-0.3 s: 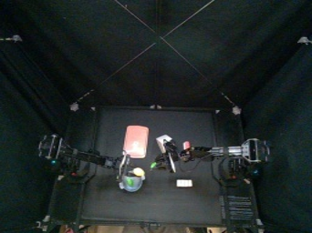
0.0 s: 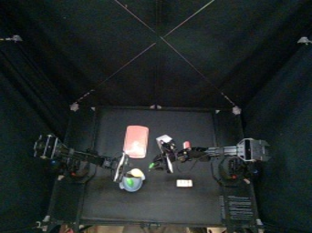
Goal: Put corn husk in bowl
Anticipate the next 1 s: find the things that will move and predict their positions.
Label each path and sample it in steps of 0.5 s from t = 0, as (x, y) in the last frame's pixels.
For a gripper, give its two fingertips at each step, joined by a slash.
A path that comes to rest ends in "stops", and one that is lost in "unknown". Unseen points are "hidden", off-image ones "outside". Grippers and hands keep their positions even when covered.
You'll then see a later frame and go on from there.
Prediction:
yellow corn cob: (136, 173) (127, 180) (126, 180)
green corn husk: (151, 166) (142, 171) (137, 177)
left gripper: (135, 177)/(137, 169) (125, 184)/(129, 177) (124, 184)/(128, 177)
right gripper: (151, 168)/(150, 166) (142, 173)/(141, 170) (137, 179)/(136, 176)

